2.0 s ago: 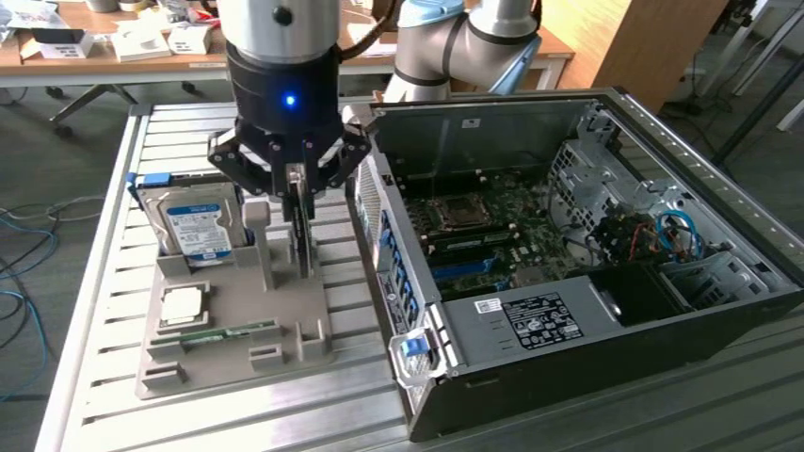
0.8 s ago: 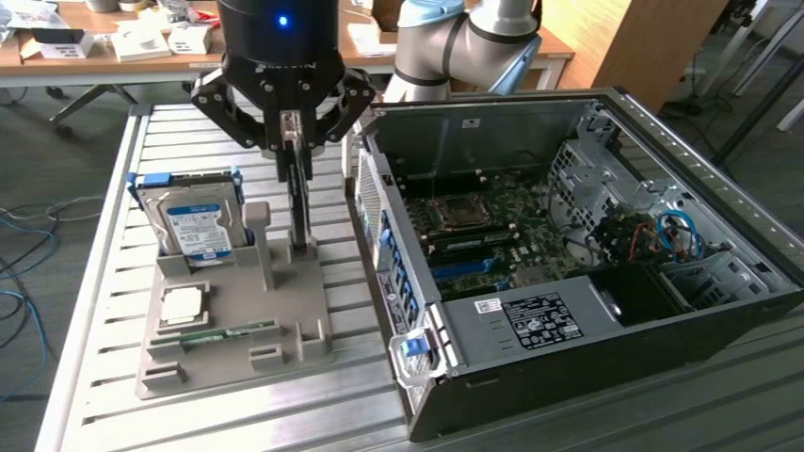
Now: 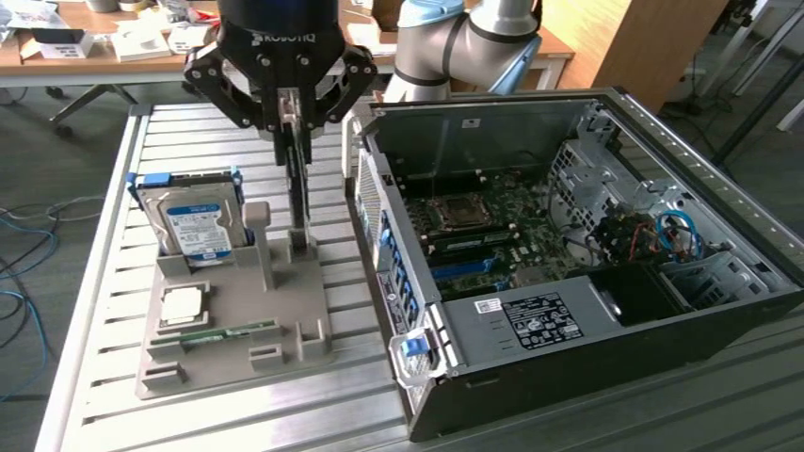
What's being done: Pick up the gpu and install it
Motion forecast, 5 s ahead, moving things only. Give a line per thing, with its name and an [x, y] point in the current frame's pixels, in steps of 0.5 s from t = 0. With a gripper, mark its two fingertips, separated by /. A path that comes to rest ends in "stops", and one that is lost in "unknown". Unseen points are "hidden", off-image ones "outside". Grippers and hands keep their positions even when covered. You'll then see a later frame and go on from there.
graphics card: [295, 168] [295, 162] [296, 158] [305, 156] [323, 154] [346, 152] [369, 151] [393, 148] [415, 146] [433, 144] [452, 142]
gripper: [301, 186]/[283, 187] [301, 178]/[282, 179] [300, 177]/[282, 178] [307, 176]/[288, 177] [325, 174]/[307, 175] [347, 172]/[330, 173] [369, 170]/[352, 171] [391, 167]/[375, 169] [412, 165]/[395, 167] [430, 164]/[414, 165] [450, 161]/[435, 162]

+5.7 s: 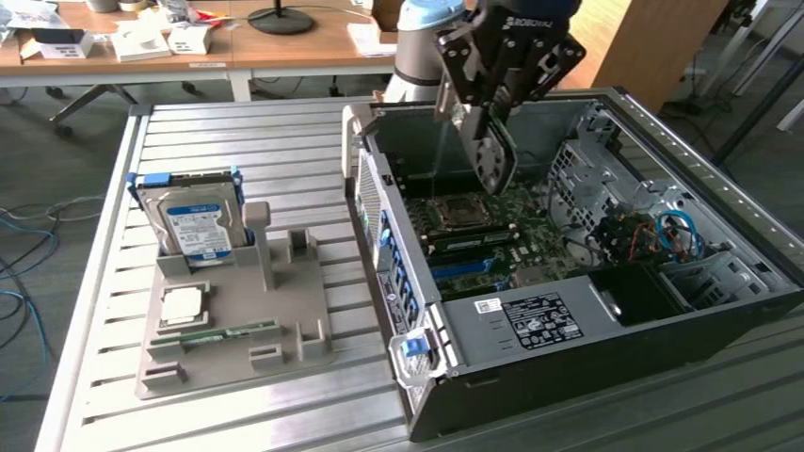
graphics card: [479, 139] [496, 138] [513, 136] [529, 134] [544, 132] [553, 131] [560, 131] stops
gripper: [479, 159]/[464, 160] [497, 157]/[483, 158] [515, 155]/[500, 156] [530, 153]/[516, 154] [545, 152]/[531, 153] [558, 150]/[545, 151] [565, 150]/[551, 151] [564, 151]/[551, 151] stops

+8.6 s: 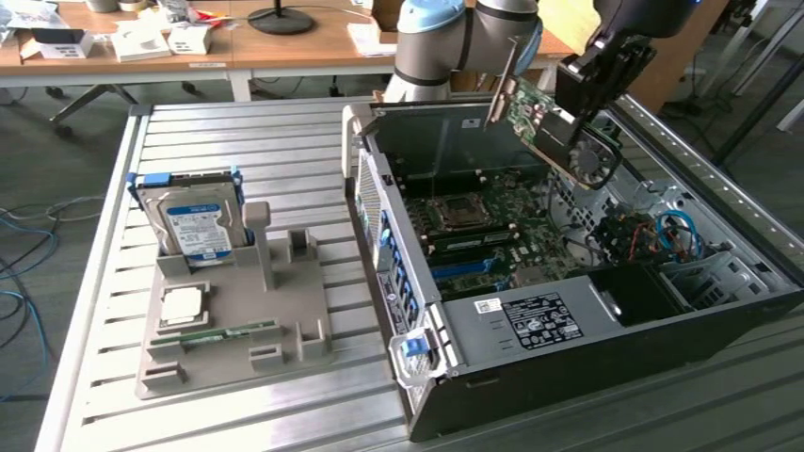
graphics card: [555, 137] [553, 138] [551, 139] [549, 140] [547, 140] [545, 142] [543, 143] [542, 144] stops
gripper: [563, 157]/[553, 161] [561, 157]/[553, 163] [560, 158]/[553, 164] [559, 159]/[553, 166] [557, 160]/[553, 168] [556, 161]/[553, 169] [555, 163]/[553, 171] [554, 164]/[553, 173] stops

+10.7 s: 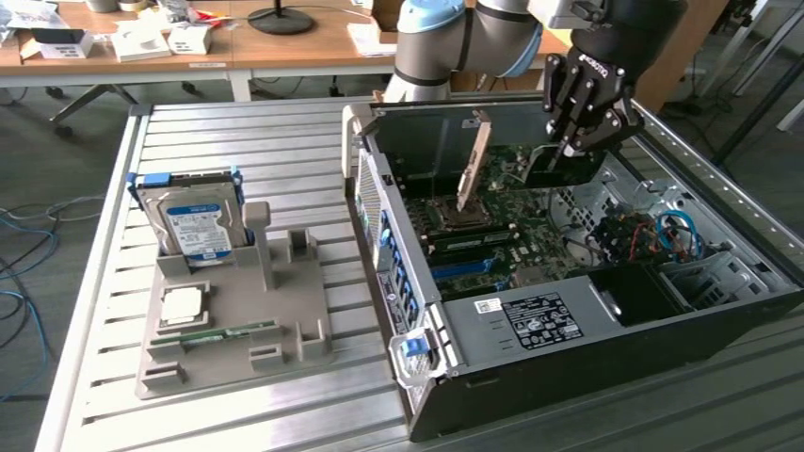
graphics card: [531, 167] [528, 170] [526, 171] [524, 168] [521, 168] [518, 173] [516, 180] [514, 185] [513, 186] [512, 189] [509, 193]
gripper: [541, 180]/[548, 190] [536, 184]/[543, 194] [536, 184]/[542, 194] [534, 181]/[540, 191] [531, 182]/[537, 192] [529, 187]/[535, 197] [527, 192]/[533, 202] [525, 198]/[530, 208] [524, 200]/[529, 210] stops

